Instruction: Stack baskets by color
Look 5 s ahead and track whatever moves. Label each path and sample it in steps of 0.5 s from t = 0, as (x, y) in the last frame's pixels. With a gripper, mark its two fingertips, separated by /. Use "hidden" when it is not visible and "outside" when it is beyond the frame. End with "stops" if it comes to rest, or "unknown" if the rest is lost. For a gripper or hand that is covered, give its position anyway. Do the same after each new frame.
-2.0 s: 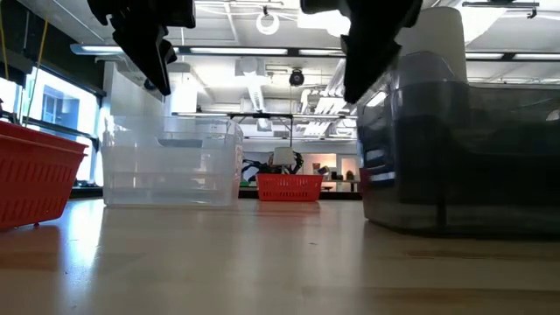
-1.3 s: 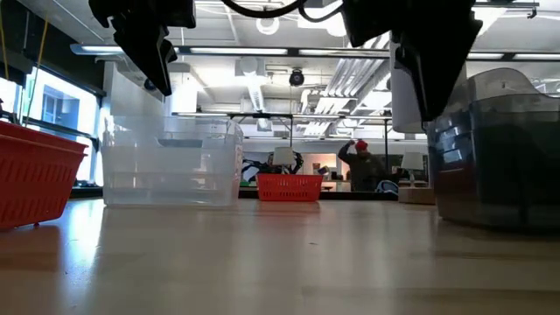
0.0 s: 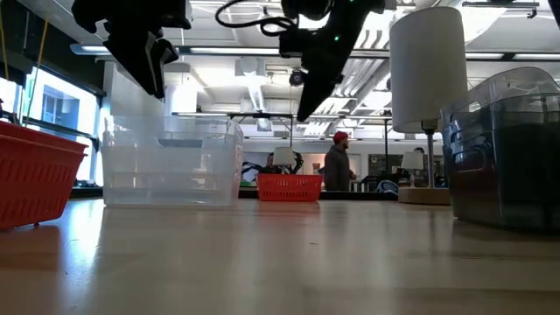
red slotted basket: (290, 187) (290, 187) (290, 187) (290, 183) (289, 163) (289, 142) (287, 124) (285, 108) (261, 88) (240, 71) (236, 68)
robot's left gripper: (162, 97)/(155, 94) (162, 97)/(155, 94) (162, 97)/(155, 94) (147, 101)/(143, 98) (131, 102)/(126, 99) (132, 102)/(128, 99) (146, 99)/(144, 95) (194, 83)/(197, 76) (209, 70)/(213, 59) (199, 77)/(203, 65) (199, 73)/(203, 59)
robot's right gripper: (299, 120)/(300, 120) (287, 137)/(289, 136) (293, 169)/(294, 166) (300, 186)/(301, 182) (302, 185)/(302, 185) (302, 149)/(303, 149) (304, 115)/(304, 115) (312, 103)/(312, 103) (296, 88)/(296, 88) (279, 76)/(279, 76) (282, 77)/(282, 77)

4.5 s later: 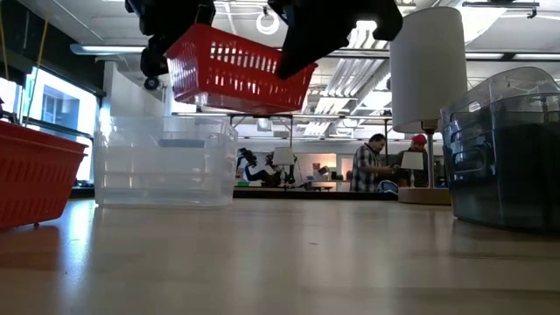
red slotted basket: (240, 71) (236, 68) (234, 65) (231, 71) (205, 80) (118, 68) (57, 52) (32, 47) (22, 89) (19, 94) (18, 132)
robot's left gripper: (199, 77)/(203, 65) (199, 73)/(203, 59) (199, 81)/(202, 69) (199, 83)/(199, 81) (188, 93)/(188, 93) (126, 87)/(126, 87) (28, 59)/(28, 59) outside outside outside outside
robot's right gripper: (279, 76)/(279, 76) (282, 77)/(282, 77) (269, 70)/(269, 70) (269, 69)/(269, 69) (274, 74)/(270, 73) (272, 68)/(266, 66) (261, 34)/(258, 36) stops

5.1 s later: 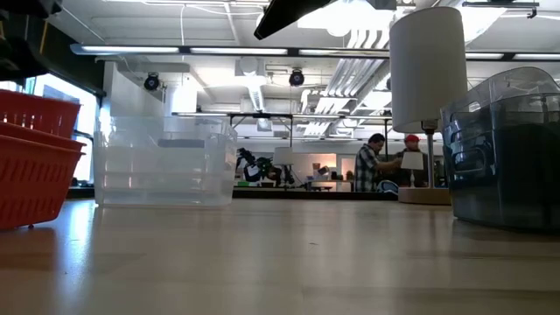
red slotted basket: (17, 140) (18, 158) (18, 158) (32, 161) (45, 163) (56, 165) (66, 167) (72, 168) stops
stack of red baskets: (19, 177) (19, 177) (19, 177) (32, 178) (45, 179) (56, 180) (66, 181) (72, 181) stops
robot's left gripper: outside outside outside outside outside outside (3, 168)/outside (19, 76)/outside (124, 26)/(109, 13) (144, 35)/(134, 25) (152, 40)/(143, 32)
robot's right gripper: (261, 34)/(258, 36) (261, 35)/(259, 37) (262, 35)/(259, 37) (262, 36)/(260, 38) (262, 36)/(260, 39) (267, 40)/(264, 42) (271, 43)/(268, 46) (331, 78)/(326, 80) (366, 70)/(365, 70) (448, 63)/(447, 69) outside

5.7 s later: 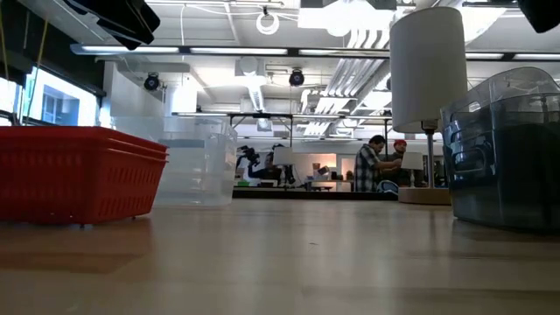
stack of dark translucent bins: (525, 153) (512, 161) (499, 168) (494, 169) (490, 170) (486, 170) stops
robot's left gripper: (152, 40)/(143, 32) (152, 40)/(143, 32) (149, 44)/(140, 37) (149, 44)/(140, 37) (161, 70)/(155, 66) (164, 74)/(158, 68) (152, 64)/(146, 57) (156, 51)/(149, 44) (141, 86)/(133, 79) stops
robot's right gripper: outside outside (530, 132)/(547, 128) (485, 136)/(499, 129) (511, 141)/(521, 132) (523, 147)/(531, 135) (505, 128)/(510, 118) (407, 73)/(413, 68) (396, 84)/(402, 84) (390, 63)/(391, 73) (410, 78)/(408, 90)

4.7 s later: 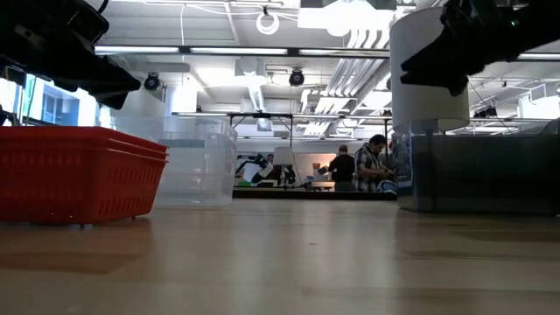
robot's left gripper: (139, 86)/(131, 80) (140, 81)/(132, 76) (147, 74)/(141, 69) (143, 48)/(137, 43) (129, 61)/(122, 56) (138, 74)/(135, 70) (140, 79)/(139, 75) stops
robot's right gripper: (399, 65)/(398, 76) (414, 85)/(412, 96) (421, 93)/(418, 103) (420, 88)/(416, 97) (421, 97)/(418, 105) stops

